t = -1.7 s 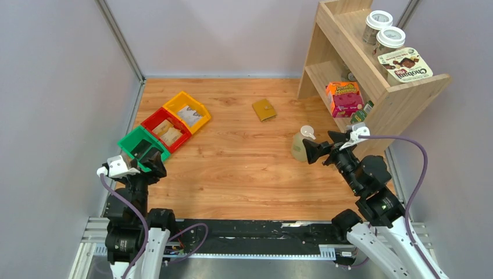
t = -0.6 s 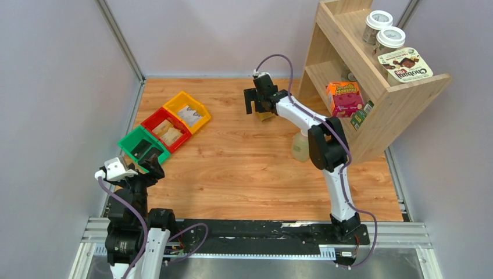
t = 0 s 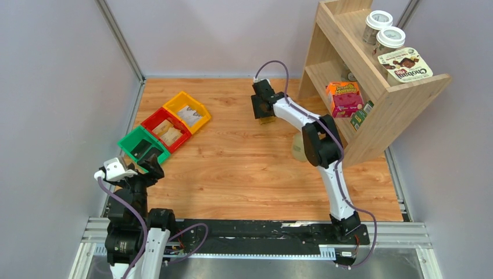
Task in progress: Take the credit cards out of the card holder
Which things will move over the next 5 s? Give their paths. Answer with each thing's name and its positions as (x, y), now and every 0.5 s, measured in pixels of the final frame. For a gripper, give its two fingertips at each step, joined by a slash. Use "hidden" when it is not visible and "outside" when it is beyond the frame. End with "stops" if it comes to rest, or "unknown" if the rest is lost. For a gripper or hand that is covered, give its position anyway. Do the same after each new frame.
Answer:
yellow card holder: (265, 112) (257, 160) (253, 163) (251, 165) (250, 166) (249, 166) stops
robot's left gripper: (133, 164)/(154, 155) (160, 156)/(178, 150) (192, 169)/(207, 162) (213, 174)/(226, 169) (217, 168)/(230, 162) (223, 170)/(236, 165) (234, 168)/(246, 163) (241, 166)/(241, 166) (240, 168)/(240, 168) stops
robot's right gripper: (260, 115)/(268, 113) (250, 163)/(259, 158) (256, 158)/(265, 155) (253, 172)/(261, 169) (249, 159)/(255, 157) (249, 167)/(255, 164) (250, 165)/(252, 165) (251, 165)/(252, 165) (261, 164)/(262, 164) (259, 168)/(268, 167) (262, 167)/(263, 167)

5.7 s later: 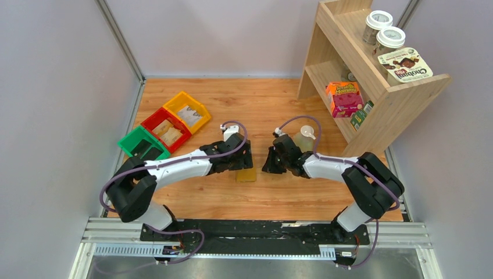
yellow card holder: (246, 169) (245, 169) (245, 169) (244, 168) (245, 168) (246, 169) (245, 171) (244, 174) (246, 176) (246, 181) (248, 180)
robot's left gripper: (233, 164)/(251, 162) (234, 160)/(254, 160) (236, 162)/(254, 164) (234, 156)/(246, 156) (217, 166)/(234, 166) (239, 155)/(259, 155) (238, 158)/(253, 160) (234, 156)/(245, 157) (227, 166)/(234, 166) (225, 178)/(229, 178) (231, 175)/(232, 174)
robot's right gripper: (263, 170)/(263, 170) (262, 169)/(262, 169) (262, 169)/(262, 169) (262, 169)/(262, 169) (263, 168)/(263, 168) (263, 168)/(263, 168) (264, 169)/(264, 169) (264, 168)/(264, 168) (266, 168)/(266, 168) (267, 167)/(268, 167) (263, 157)/(271, 156)

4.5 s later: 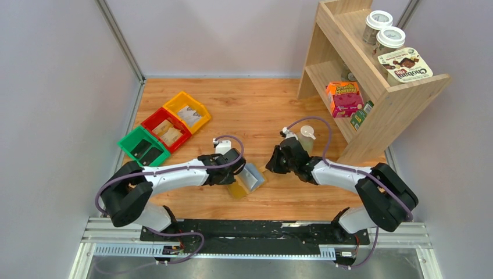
robot's left gripper: (226, 178)/(229, 178) (232, 174)/(232, 174) (234, 172)/(235, 172) (237, 168)/(237, 168) (230, 171)/(235, 170) (220, 167)/(231, 163) (221, 168)/(229, 165) (229, 176)/(231, 176) stops
robot's right gripper: (267, 166)/(268, 166) (264, 156)/(271, 155) (255, 162)/(257, 162) (252, 175)/(253, 174) (242, 179)/(247, 178) (240, 177)/(244, 176) (235, 188)/(241, 185) (234, 186)/(241, 183) (244, 172)/(253, 168) (248, 174)/(255, 171) (250, 173)/(257, 170)

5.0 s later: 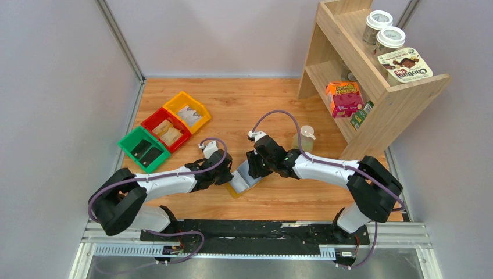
robot's left gripper: (230, 175)/(231, 175) (230, 175)/(231, 175) (230, 175)/(231, 175) (231, 175)/(232, 174) (230, 175)/(231, 175) (227, 175)/(229, 174) (224, 176)/(227, 175) (222, 177)/(225, 175) (222, 177)/(225, 175) (219, 177)/(222, 175) (225, 171)/(230, 169)
robot's right gripper: (250, 173)/(256, 170) (250, 174)/(256, 171) (251, 174)/(258, 171) (250, 176)/(254, 174) (242, 177)/(245, 175) (247, 173)/(250, 172) (249, 173)/(252, 172) (249, 173)/(253, 171) (245, 175)/(252, 172) (239, 182)/(245, 179) (239, 183)/(245, 180)

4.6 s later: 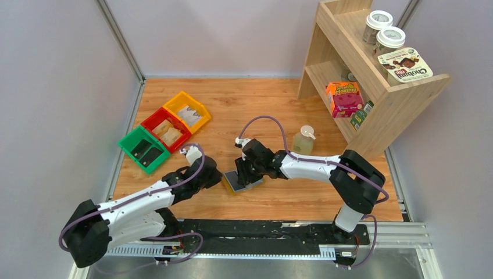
robot's left gripper: (217, 176)/(221, 173) (229, 173)/(232, 171) (226, 181)/(228, 180) (225, 181)/(227, 180) (221, 184)/(224, 183) (221, 184)/(223, 183) (223, 179)/(228, 177) (224, 181)/(225, 181) (228, 176)/(229, 176) (230, 171)/(230, 170) (222, 170)/(227, 168)

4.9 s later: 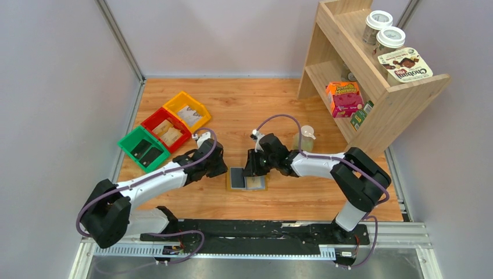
robot's left gripper: (221, 170)/(227, 168) (228, 174)/(232, 173) (229, 174)/(231, 173) (234, 170)/(236, 169) (233, 179)/(233, 179) stops

